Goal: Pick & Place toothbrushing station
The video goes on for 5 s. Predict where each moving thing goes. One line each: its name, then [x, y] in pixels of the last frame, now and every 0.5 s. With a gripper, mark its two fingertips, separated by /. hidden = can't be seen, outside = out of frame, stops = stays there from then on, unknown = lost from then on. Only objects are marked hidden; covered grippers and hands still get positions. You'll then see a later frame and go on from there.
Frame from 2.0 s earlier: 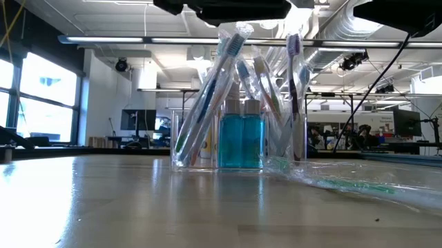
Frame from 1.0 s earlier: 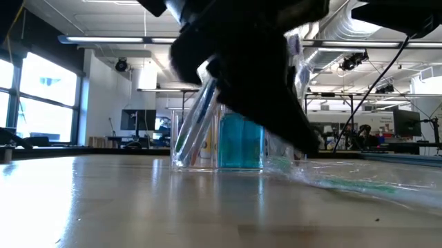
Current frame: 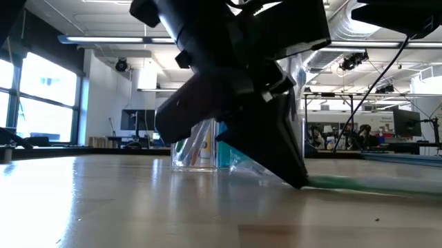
wrapped green toothbrush: [352, 185] [356, 101] hidden hidden hidden hidden hidden [177, 45] [182, 65] [188, 85] [189, 103]
robot's left gripper: [289, 189]/[289, 190] [300, 103]/[299, 104] outside outside outside outside outside [173, 25]/[173, 25] [186, 42]/[186, 42] [189, 63]/[189, 63] [191, 85]/[191, 85]
robot's right gripper: outside/[354, 17] [358, 3]/[354, 20] [357, 5]/[354, 22] [358, 5]/[355, 22] [367, 4]/[363, 22] [367, 8]/[363, 28] [365, 6]/[361, 30] [365, 5]/[361, 32] [366, 1]/[361, 31] stops

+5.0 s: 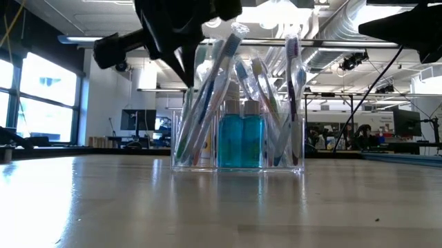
robot's left gripper: [191, 85]/[191, 85] [190, 89]/[190, 89] [193, 86]/[182, 91] [211, 17]/[200, 25] outside outside outside outside outside outside outside
robot's right gripper: [369, 0]/[361, 30] [369, 1]/[361, 30] [369, 1]/[361, 31] [369, 3]/[361, 32] [371, 9]/[362, 35] [348, 9]/[336, 34] [327, 13]/[316, 37] stops

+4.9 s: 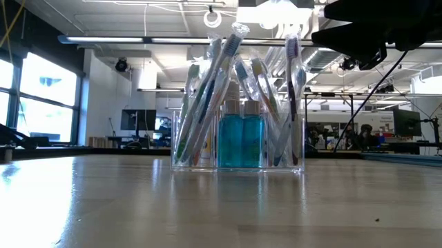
wrapped blue toothbrush: hidden hidden hidden hidden hidden [189, 41] [194, 72] [197, 97] stops
robot's left gripper: outside outside outside outside outside [195, 22]/[194, 22] [198, 61]/[198, 61] [200, 99]/[200, 99] [198, 104]/[199, 99] [200, 90]/[201, 83] [209, 53]/[210, 46]
robot's right gripper: [326, 13]/[314, 38] [326, 21]/[314, 45] [337, 14]/[322, 42] [341, 11]/[325, 40] [341, 10]/[324, 39] [337, 12]/[322, 41] [337, 15]/[322, 43] [337, 15]/[322, 43] [337, 17]/[322, 45] stops

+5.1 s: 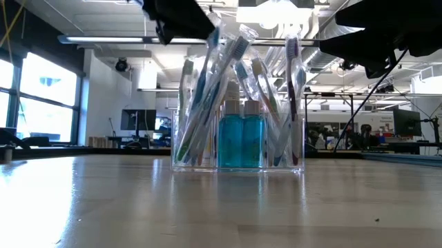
wrapped orange toothbrush: hidden hidden hidden hidden hidden hidden hidden hidden [46, 77] [141, 20] [189, 37]
robot's left gripper: [212, 43]/[213, 36] outside outside outside outside outside outside outside [56, 40]/[56, 39] outside [206, 11]/[206, 11]
robot's right gripper: [336, 20]/[322, 47] [336, 20]/[322, 46] [329, 24]/[316, 49] [331, 21]/[315, 47] [339, 15]/[318, 44] [344, 8]/[320, 40] [344, 8]/[320, 40] [345, 9]/[321, 41] [345, 9]/[321, 42] [356, 9]/[328, 44] [355, 8]/[327, 44]

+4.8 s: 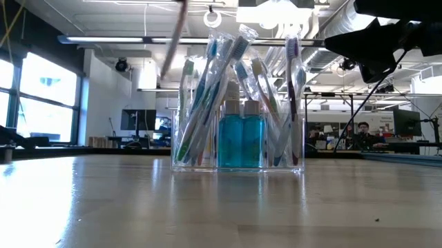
wrapped orange toothbrush: [178, 29] [204, 50] [191, 85] [186, 99] [191, 96] stops
robot's left gripper: outside [208, 23]/[208, 23] [192, 61]/[192, 61] [185, 79]/[185, 79] [194, 61]/[195, 60] [196, 44]/[200, 39] [178, 3]/outside outside [136, 12]/[136, 12] [113, 28]/[113, 28] [103, 45]/[103, 45]
robot's right gripper: [355, 8]/[328, 44] [357, 8]/[329, 44] [357, 8]/[329, 44] [356, 9]/[328, 44] [356, 10]/[328, 44] [356, 8]/[328, 43] outside outside outside outside [373, 14]/[372, 14]

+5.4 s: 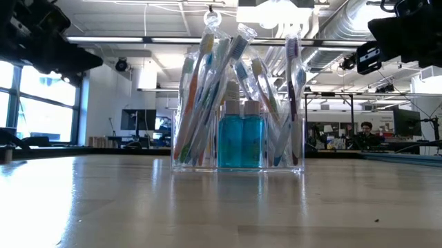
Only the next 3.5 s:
robot's right gripper: [369, 24]/[369, 24] [368, 47]/[367, 47] [354, 48]/[353, 49] [344, 69]/[344, 69] stops

